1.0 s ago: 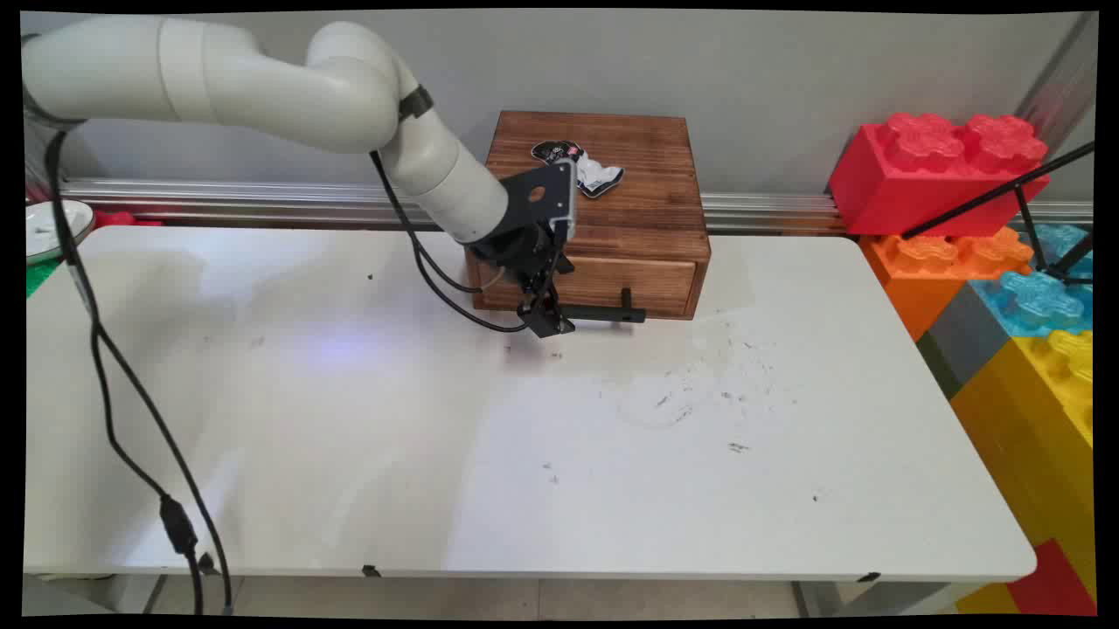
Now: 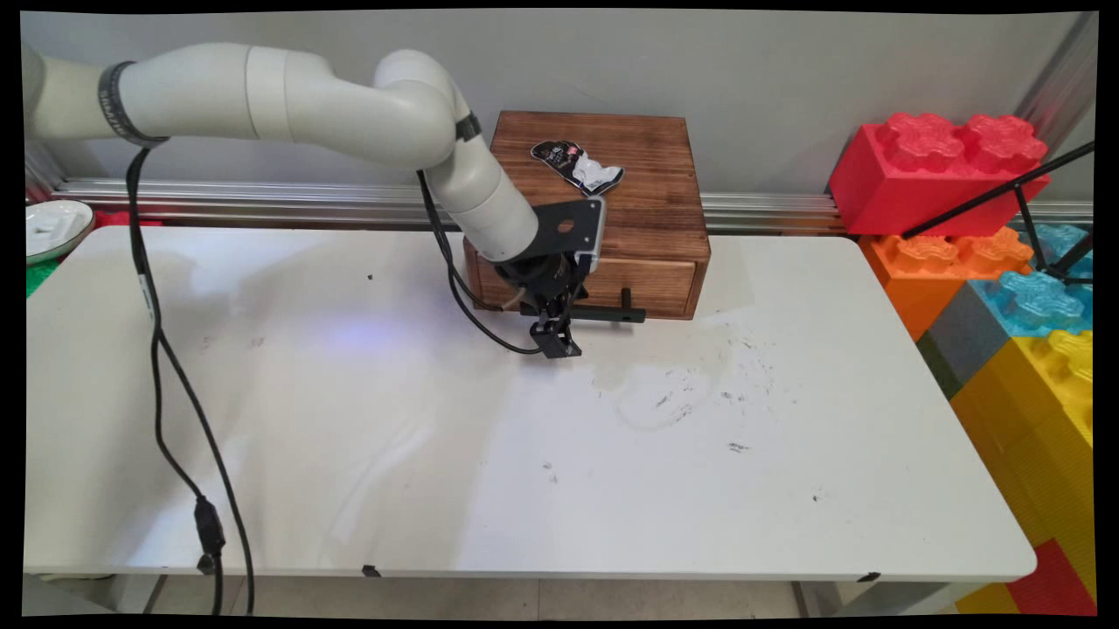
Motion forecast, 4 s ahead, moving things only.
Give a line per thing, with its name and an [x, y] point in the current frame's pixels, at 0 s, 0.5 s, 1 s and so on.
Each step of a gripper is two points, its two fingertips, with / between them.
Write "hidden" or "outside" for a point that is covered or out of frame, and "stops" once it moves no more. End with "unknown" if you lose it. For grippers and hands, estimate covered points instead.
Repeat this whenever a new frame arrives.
wooden drawer with black handle: [587, 225] [587, 231] [587, 236] [587, 243] [586, 264] [586, 290] [586, 310] [584, 328] [584, 345]
small blue box: hidden hidden hidden hidden [587, 252] [587, 269] [586, 286] [584, 301] [584, 315]
orange and black toy: hidden hidden hidden hidden [594, 283] [593, 306] [593, 326] [591, 344] [591, 361]
black robot gripper: [579, 353]/[582, 295] [578, 367]/[581, 307] [578, 380]/[580, 319] [577, 395]/[579, 332] [574, 426]/[576, 358] [575, 461]/[574, 389] [575, 491]/[572, 414] [572, 517]/[569, 437] [568, 543]/[567, 460]

